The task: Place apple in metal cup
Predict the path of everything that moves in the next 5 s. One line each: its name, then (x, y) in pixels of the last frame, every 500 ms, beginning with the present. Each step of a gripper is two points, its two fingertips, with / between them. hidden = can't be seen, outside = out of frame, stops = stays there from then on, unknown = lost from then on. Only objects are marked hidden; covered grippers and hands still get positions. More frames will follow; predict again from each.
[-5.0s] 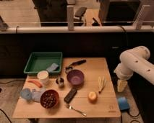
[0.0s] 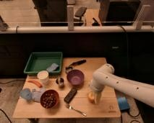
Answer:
apple: (92, 96) (92, 95) (92, 95) (92, 94) (92, 93) (92, 92) (91, 90) (89, 86) (87, 82) (86, 79) (84, 75)
robot's right gripper: (95, 101)/(87, 85) (94, 102)/(86, 87) (94, 102)/(85, 87) (94, 102)/(85, 87) (93, 101)/(86, 89) (90, 95)/(87, 90) (88, 89)/(87, 87) (86, 86)/(85, 84) (85, 82)/(84, 81) (83, 79)/(82, 77) (82, 74)/(81, 73)

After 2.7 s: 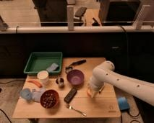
apple: (92, 92) (90, 88) (88, 85) (87, 81) (85, 77) (83, 74) (81, 72) (80, 72) (78, 72) (75, 73) (69, 75)
robot's right gripper: (89, 91)/(88, 90) (87, 88)/(86, 86) (86, 84)/(85, 83) (84, 80)/(83, 79) (83, 77)/(82, 75) (81, 73)/(80, 72) (78, 71)/(78, 70) (77, 71)/(76, 69) (78, 74)/(73, 67) (75, 74)/(70, 69) (67, 74)/(67, 73)

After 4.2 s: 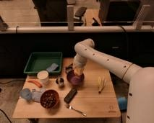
apple: (78, 72) (73, 73) (67, 76) (63, 77) (60, 77) (59, 77) (59, 79) stops
robot's right gripper: (79, 75)/(72, 67) (72, 73)/(69, 71) (65, 75)/(64, 74) (61, 76)/(60, 76) (59, 78)/(56, 77) (63, 79)/(51, 75) (64, 80)/(48, 75) stops

